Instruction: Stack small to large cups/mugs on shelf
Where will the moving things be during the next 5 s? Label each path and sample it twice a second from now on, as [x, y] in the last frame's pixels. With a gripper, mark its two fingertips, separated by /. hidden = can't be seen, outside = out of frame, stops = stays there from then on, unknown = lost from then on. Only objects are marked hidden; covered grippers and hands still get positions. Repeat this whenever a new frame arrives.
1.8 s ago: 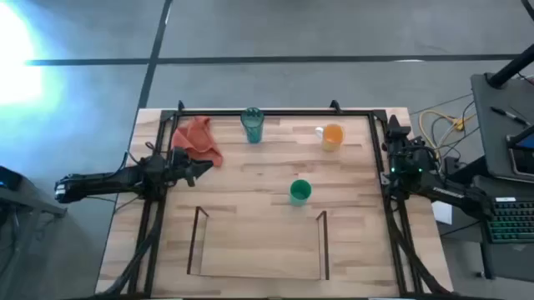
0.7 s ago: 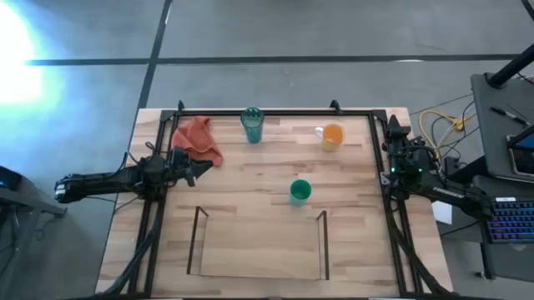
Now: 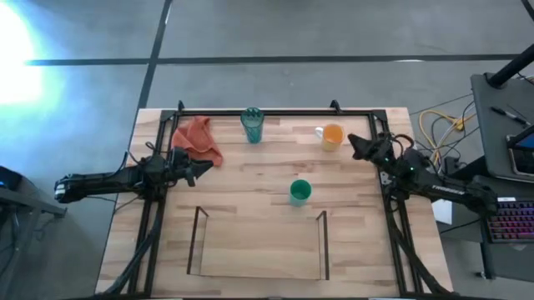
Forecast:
orange mug with white handle: [331, 137] [331, 137] [331, 137] [331, 137] [331, 137] [331, 137] [331, 137] [331, 138] [314, 153] [286, 176] [291, 220]
robot's left gripper: [213, 163]/[214, 165] [213, 160]/[214, 162] [207, 146]/[207, 146] [211, 152]/[212, 154] [215, 158]/[216, 160] [215, 157]/[217, 160] [215, 156]/[217, 159] [215, 155]/[217, 158] [214, 159]/[216, 161] [217, 165]/[218, 167] [218, 170]/[219, 172]
robot's right gripper: [348, 134]/[347, 134] [363, 106]/[363, 105] [361, 86]/[364, 86] [358, 118]/[361, 118] [350, 125]/[354, 124] [336, 129]/[344, 129] [343, 138]/[350, 137] [346, 140]/[347, 140] [326, 127]/[326, 126] [282, 154]/[282, 154] [289, 208]/[289, 208]

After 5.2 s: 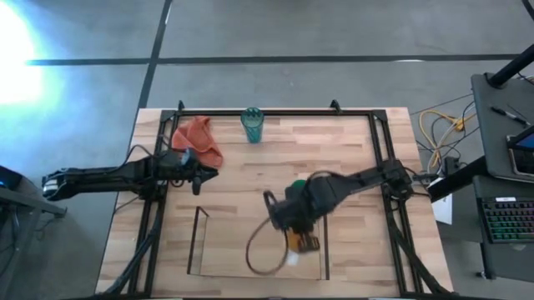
orange mug with white handle: [299, 241] [295, 248] [295, 253] [292, 249] stops
robot's left gripper: [219, 172]/[220, 174] [221, 168]/[222, 170] [221, 166]/[222, 168] [222, 168]/[223, 170] [223, 167]/[223, 169] [223, 168]/[223, 170] [224, 181]/[224, 182] [238, 208]/[238, 208] [264, 246]/[264, 246] [277, 266]/[277, 266] [287, 267]/[287, 267]
robot's right gripper: [295, 227]/[295, 227] [289, 236]/[289, 236] [289, 240]/[289, 240] [285, 237]/[285, 237] [289, 237]/[288, 235] [293, 238]/[290, 231] [281, 238]/[279, 229] [280, 216]/[281, 216] [293, 216]/[293, 215] [300, 229]/[301, 229] [305, 236]/[305, 236]

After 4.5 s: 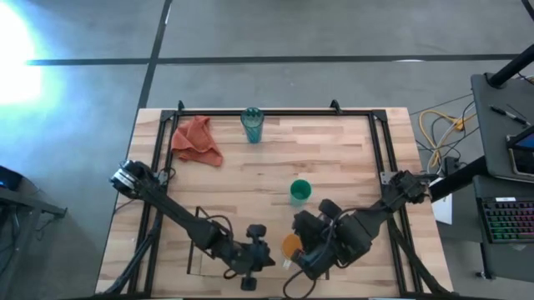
small green cup: [300, 193] [300, 193] [300, 193] [300, 193] [300, 193] [300, 193] [298, 195] [284, 207] [271, 219] [265, 231] [261, 243]
robot's left gripper: [277, 266]/[277, 266] [287, 267]/[287, 267] [295, 264]/[295, 264] [284, 267]/[284, 267] [267, 224]/[267, 229] [250, 188]/[252, 195] [243, 177]/[245, 183] [227, 175]/[228, 178] [210, 175]/[210, 175] [223, 181]/[223, 181] [229, 202]/[229, 202]
robot's right gripper: [300, 229]/[301, 229] [305, 236]/[305, 236] [306, 237]/[306, 237] [303, 231]/[303, 230] [312, 189]/[319, 181] [313, 183]/[320, 176] [303, 188]/[310, 181] [288, 178]/[288, 178] [278, 203]/[278, 203] [267, 226]/[267, 226] [258, 230]/[258, 230]

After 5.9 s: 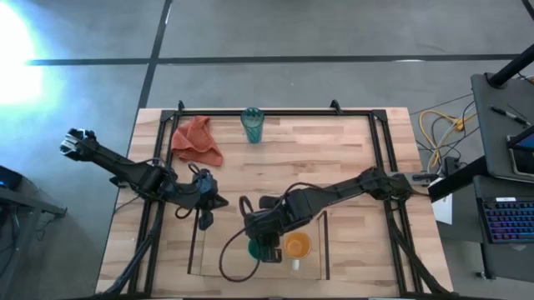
tall translucent teal tumbler: [253, 124] [253, 124] [253, 124] [253, 124] [253, 124] [253, 124] [253, 124] [253, 124] [249, 125] [231, 144] [215, 181]
robot's left gripper: [229, 203]/[229, 203] [230, 200]/[230, 200] [222, 129]/[222, 129] [215, 110]/[215, 110] [216, 117]/[216, 117] [221, 106]/[221, 106] [240, 109]/[241, 110] [244, 106]/[247, 109] [244, 113]/[247, 116] [237, 120]/[237, 121] [212, 168]/[212, 168]
robot's right gripper: [259, 239]/[259, 232] [256, 213]/[257, 205] [271, 132]/[276, 127] [264, 111]/[269, 109] [262, 113]/[267, 111] [267, 108]/[273, 105] [307, 96]/[314, 93] [307, 105]/[314, 102] [308, 111]/[314, 108] [307, 113]/[313, 110] [301, 127]/[305, 124]

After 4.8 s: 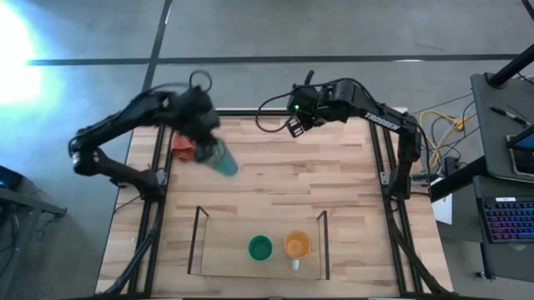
tall translucent teal tumbler: [219, 157] [214, 208] [216, 240] [220, 248] stops
robot's left gripper: [218, 140]/[218, 141] [213, 201]/[213, 201] [220, 228]/[220, 228] [227, 235]/[227, 235] [229, 235]/[229, 235] [229, 234]/[229, 235] [227, 236]/[228, 239] [225, 209]/[225, 213] [212, 201]/[209, 206] [196, 144]/[194, 147] [191, 153]/[190, 155]
robot's right gripper: [305, 119]/[310, 116] [297, 142]/[300, 139] [295, 158]/[299, 156] [295, 164]/[299, 162] [295, 164]/[299, 161] [296, 166]/[301, 163] [296, 167]/[301, 162] [297, 160]/[301, 155] [314, 182]/[314, 174] [317, 164]/[316, 157] [341, 167]/[339, 161]

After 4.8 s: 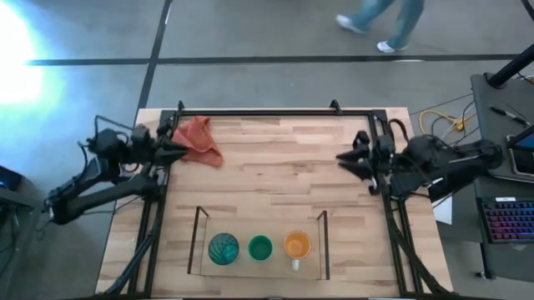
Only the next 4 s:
robot's left gripper: [191, 146]/[190, 149] [195, 155]/[194, 158] [207, 160]/[206, 162] [212, 162]/[212, 163] stops
robot's right gripper: [336, 165]/[335, 159] [340, 171]/[338, 166] [333, 181]/[332, 176] [331, 168]/[332, 164] stops

